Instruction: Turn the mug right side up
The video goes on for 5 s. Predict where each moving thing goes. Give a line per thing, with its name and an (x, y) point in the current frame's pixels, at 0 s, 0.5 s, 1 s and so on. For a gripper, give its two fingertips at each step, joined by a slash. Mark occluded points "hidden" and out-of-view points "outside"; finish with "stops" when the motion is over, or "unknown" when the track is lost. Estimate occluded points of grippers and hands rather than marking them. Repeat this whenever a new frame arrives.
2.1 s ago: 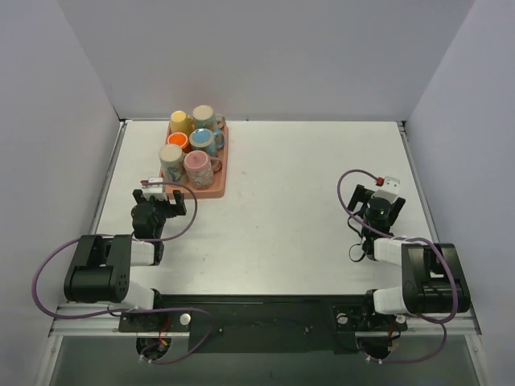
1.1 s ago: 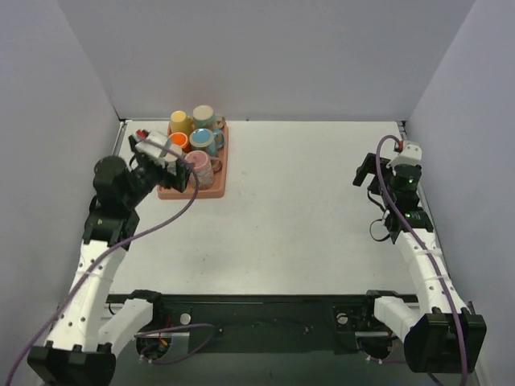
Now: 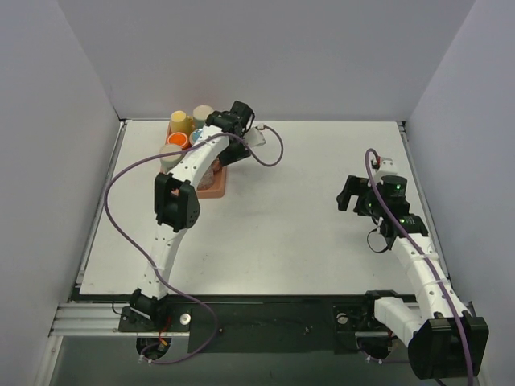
pink patterned mug: (200, 170) (203, 171) (209, 168) (222, 157) (236, 147) (240, 147) (323, 185) (374, 196) (376, 203) stops
robot's left gripper: (216, 149)/(222, 165) (212, 159)/(217, 172) (215, 158)/(216, 162) (231, 131)/(234, 134) (242, 118)/(245, 120) (245, 119)/(248, 121) (211, 112)/(230, 120) (188, 125)/(208, 139) (187, 135)/(203, 152) (189, 139)/(205, 156) (193, 138)/(203, 152)
robot's right gripper: (338, 197)/(362, 200) (337, 197)/(361, 200) (334, 198)/(358, 200) (312, 163)/(336, 163) (250, 141)/(266, 144) (238, 138)/(238, 138) (312, 176)/(313, 176) (365, 192)/(366, 192) (363, 194)/(364, 195) (360, 187)/(379, 190) (360, 178)/(388, 181)

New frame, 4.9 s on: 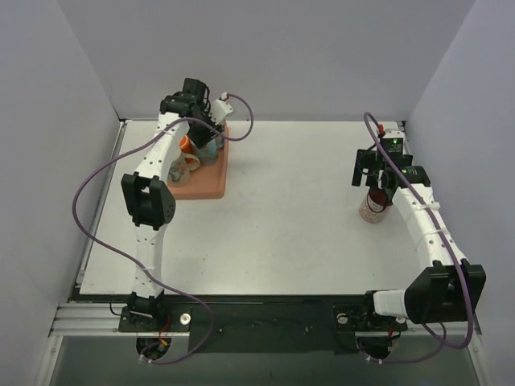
cream mug with blue pattern: (175, 166) (175, 166) (179, 168) (183, 170) (192, 160) (207, 152) (222, 161) (302, 182) (344, 193) stops
robot's left gripper: (194, 133)/(205, 147) (188, 148)/(195, 163) (188, 154)/(192, 162) (187, 159)/(189, 162) (192, 139)/(195, 142) (207, 128)/(211, 130) (216, 131)/(219, 133) (191, 122)/(210, 131) (167, 128)/(190, 139) (176, 136)/(195, 149) (222, 117)/(238, 132)
robot's right gripper: (359, 180)/(388, 183) (360, 179)/(390, 182) (358, 178)/(388, 181) (358, 177)/(388, 179) (308, 175)/(336, 170) (232, 147)/(247, 148) (218, 149)/(218, 149) (292, 185)/(293, 185) (330, 190)/(331, 189) (330, 188)/(331, 188) (327, 182)/(342, 182)

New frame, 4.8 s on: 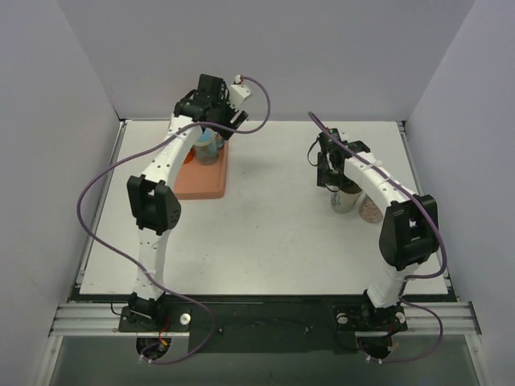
blue mug: (204, 146) (204, 146) (204, 148) (203, 152) (199, 157) (200, 160) (209, 161) (218, 162) (228, 154) (233, 156) (257, 173)
robot's left gripper: (216, 117)/(232, 133) (221, 123)/(234, 137) (217, 129)/(226, 138) (217, 135)/(222, 141) (211, 141)/(218, 149) (209, 147)/(213, 150) (210, 132)/(215, 135) (211, 148)/(216, 151) (217, 137)/(221, 141) (225, 140)/(229, 144) (223, 136)/(235, 147)
robot's right gripper: (326, 186)/(339, 186) (325, 179)/(342, 179) (327, 180)/(344, 179) (329, 175)/(347, 174) (331, 174)/(349, 173) (331, 173)/(349, 172) (292, 168)/(312, 164) (258, 173)/(280, 166) (247, 153)/(265, 149) (234, 152)/(244, 150) (246, 155)/(247, 155)

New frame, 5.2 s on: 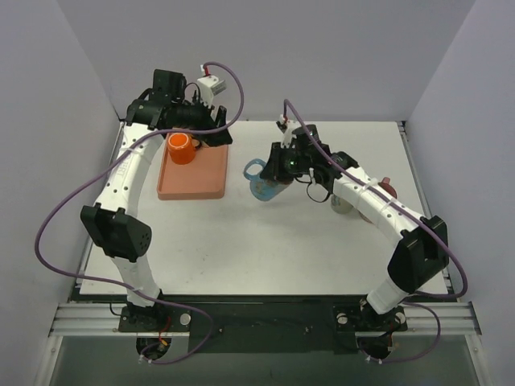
blue mug: (269, 182) (291, 191) (306, 193) (318, 195) stops
orange mug: (180, 147) (180, 147) (180, 147) (180, 147) (181, 149) (181, 151) (180, 155) (183, 167) (187, 159) (202, 138) (219, 146)
robot's left gripper: (217, 129)/(232, 140) (201, 127)/(221, 138) (196, 136)/(216, 147) (190, 141)/(211, 153) (193, 119)/(207, 135) (185, 129)/(196, 145) (191, 141)/(196, 148) (196, 154)/(198, 156) (197, 139)/(199, 140) (209, 111)/(210, 112) (216, 114)/(218, 114)
robot's right gripper: (262, 174)/(262, 174) (303, 185)/(304, 185) (304, 186)/(305, 186) (301, 186)/(311, 187) (296, 165)/(316, 164) (294, 167)/(316, 165) (295, 171)/(317, 170) (293, 172)/(315, 170) (266, 168)/(285, 166) (219, 139)/(233, 143) (207, 131)/(207, 132)

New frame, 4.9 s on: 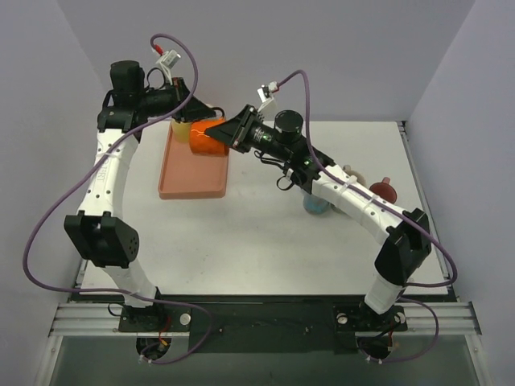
orange mug: (209, 137) (263, 187) (303, 225) (300, 229) stops
robot's left gripper: (215, 112)/(216, 113) (202, 123)/(214, 124) (181, 131)/(200, 136) (178, 132)/(198, 138) (198, 113)/(217, 126) (229, 103)/(239, 122) (216, 100)/(220, 119) (216, 112)/(216, 120) (213, 122)/(213, 122) (211, 103)/(211, 104) (188, 83)/(209, 92)
robot's right gripper: (206, 133)/(207, 133) (241, 181)/(242, 181) (292, 226)/(292, 225) (286, 233)/(286, 232) (281, 235)/(296, 227) (276, 229)/(300, 217) (275, 232)/(299, 220) (275, 232)/(298, 220) (276, 231)/(300, 219) (274, 227)/(298, 215) (274, 227)/(298, 216)

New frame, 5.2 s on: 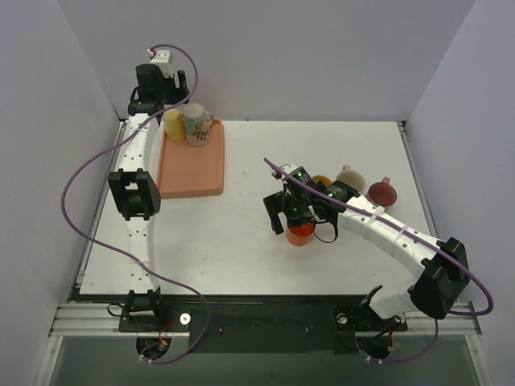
teal and cream mug: (197, 125) (197, 125) (198, 126) (198, 127) (195, 145) (192, 163) stops
robot's left gripper: (168, 91)/(190, 91) (185, 100)/(206, 100) (185, 106)/(207, 108) (188, 109)/(208, 112) (190, 128)/(208, 135) (191, 145)/(202, 159) (197, 140)/(207, 157) (194, 142)/(206, 158) (184, 128)/(199, 141) (220, 128)/(228, 149) (213, 143)/(216, 164)
robot's right gripper: (273, 227)/(297, 217) (272, 228)/(296, 217) (272, 229)/(295, 218) (272, 229)/(295, 218) (266, 217)/(289, 206) (263, 215)/(286, 204) (266, 217)/(290, 206) (267, 217)/(291, 206) (264, 219)/(288, 207) stops

